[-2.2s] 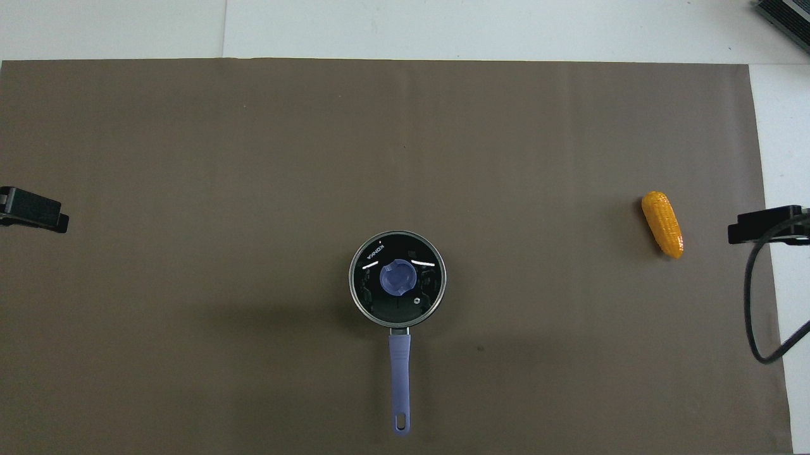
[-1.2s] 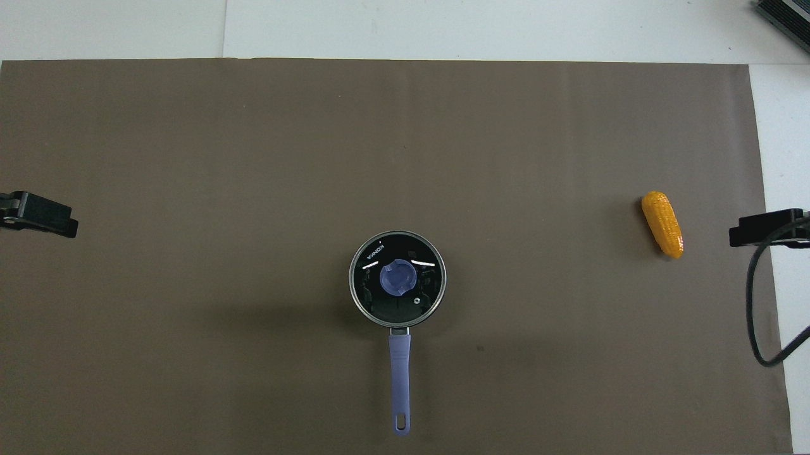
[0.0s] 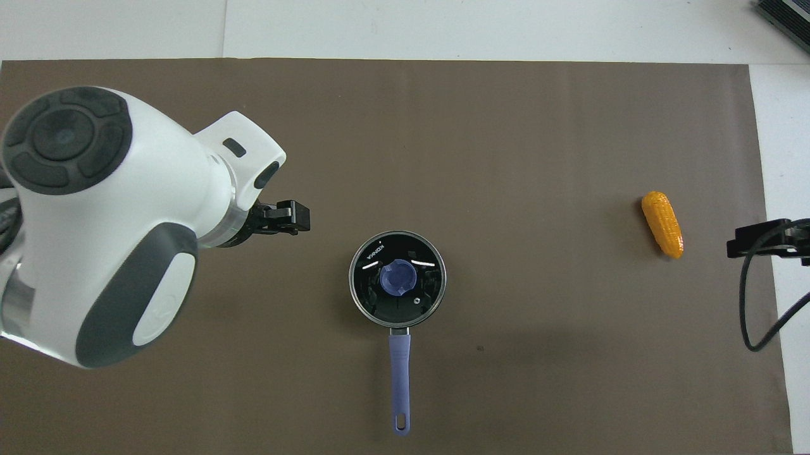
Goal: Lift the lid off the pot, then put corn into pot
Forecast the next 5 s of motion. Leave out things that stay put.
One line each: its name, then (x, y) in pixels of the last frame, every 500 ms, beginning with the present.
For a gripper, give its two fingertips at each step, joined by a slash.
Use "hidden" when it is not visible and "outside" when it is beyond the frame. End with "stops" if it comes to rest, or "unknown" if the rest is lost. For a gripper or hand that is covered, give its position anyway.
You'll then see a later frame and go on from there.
glass lid with blue knob: (397, 278) (397, 278) (397, 278) (397, 278) (397, 277) (395, 274) (379, 263) (325, 237) (241, 214) (171, 218) (145, 253)
yellow corn cob: (662, 224) (662, 224) (662, 224) (662, 224) (662, 224) (661, 224) (662, 220) (656, 211) (604, 212) (520, 230) (452, 260)
robot's left gripper: (294, 226)/(230, 230) (376, 238)/(319, 243) (425, 258)/(374, 263) (416, 273)/(365, 278) (416, 272)/(374, 276) (413, 273)/(378, 277) (407, 262)/(370, 267) (339, 222)/(299, 229) (249, 197)/(210, 202) (176, 205)/(138, 210) (152, 246)/(116, 253)
robot's right gripper: (803, 256)/(734, 249) (746, 227)/(690, 230) (705, 196)/(660, 210) (678, 190)/(641, 212) (676, 194)/(639, 215) (670, 200)/(642, 216) (661, 205)/(645, 212) (669, 186)/(650, 191) (612, 189)/(590, 192) (525, 212)/(502, 213) (453, 242)/(430, 243)

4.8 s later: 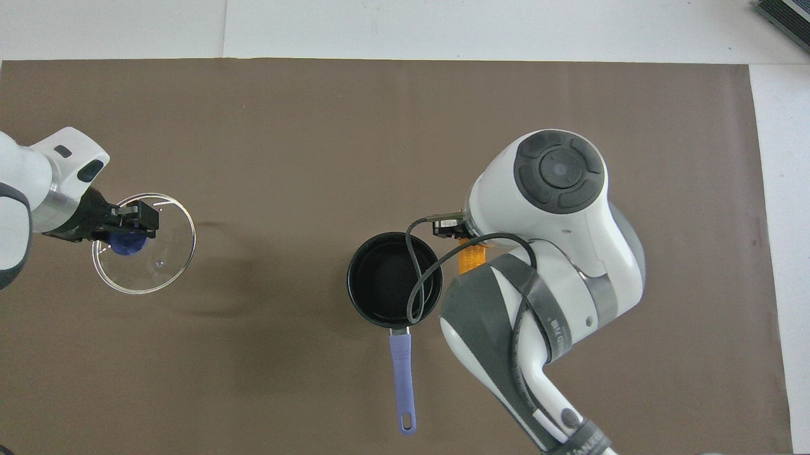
glass lid with blue knob: (143, 244) (150, 273) (153, 281) stops
yellow corn cob: (472, 252) (411, 276) (393, 285) stops
robot's left gripper: (151, 231)/(113, 237) (156, 263)/(123, 271) (159, 269)/(114, 282) (138, 237)/(87, 250) (163, 222)/(109, 229) (152, 224)/(92, 223) (121, 224)/(54, 223) (115, 217)/(47, 215) (115, 218)/(47, 214) (111, 219)/(43, 215) (100, 218)/(32, 216)
robot's right gripper: (482, 230)/(459, 231) (419, 255)/(398, 257) (401, 265)/(381, 267) (406, 271)/(387, 273) (408, 267)/(389, 269) (401, 265)/(381, 267) (402, 265)/(383, 266) (405, 268)/(386, 269) (414, 267)/(377, 270) (454, 235)/(402, 235) (550, 211)/(489, 207)

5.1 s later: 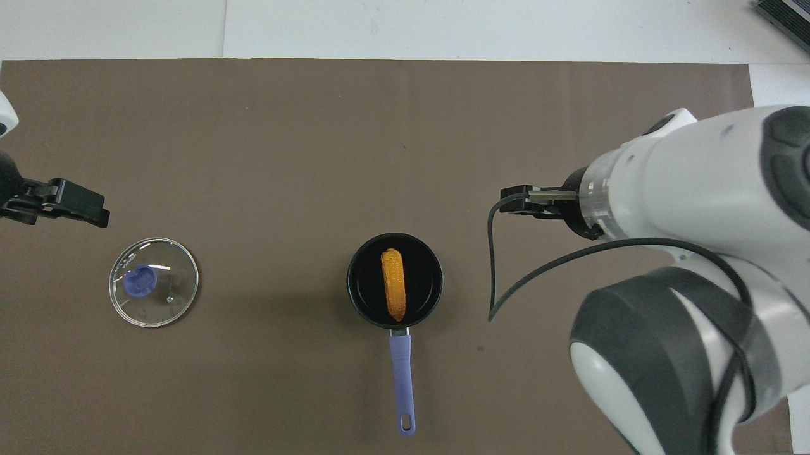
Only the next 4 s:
robot's right gripper: (577, 211)/(513, 205) (680, 209)/(606, 199) (789, 221)/(710, 209) (809, 220)/(731, 216) (808, 227)/(732, 222) outside/(748, 228) outside/(740, 228) stops

